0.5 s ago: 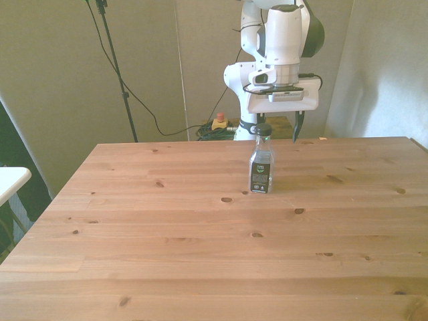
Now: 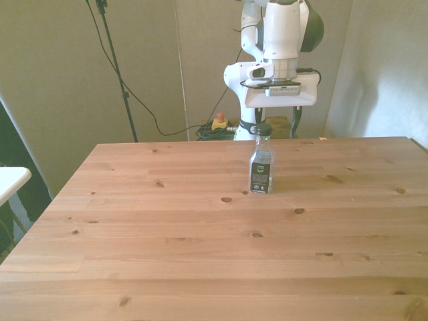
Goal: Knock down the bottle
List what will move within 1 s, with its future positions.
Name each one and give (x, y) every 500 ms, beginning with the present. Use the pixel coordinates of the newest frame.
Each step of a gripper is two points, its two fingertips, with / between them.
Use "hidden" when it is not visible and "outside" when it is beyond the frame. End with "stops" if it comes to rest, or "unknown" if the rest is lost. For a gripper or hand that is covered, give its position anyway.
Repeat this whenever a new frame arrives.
robot gripper: (259, 139)/(291, 138) (255, 128)/(273, 128) (261, 126)/(267, 126)

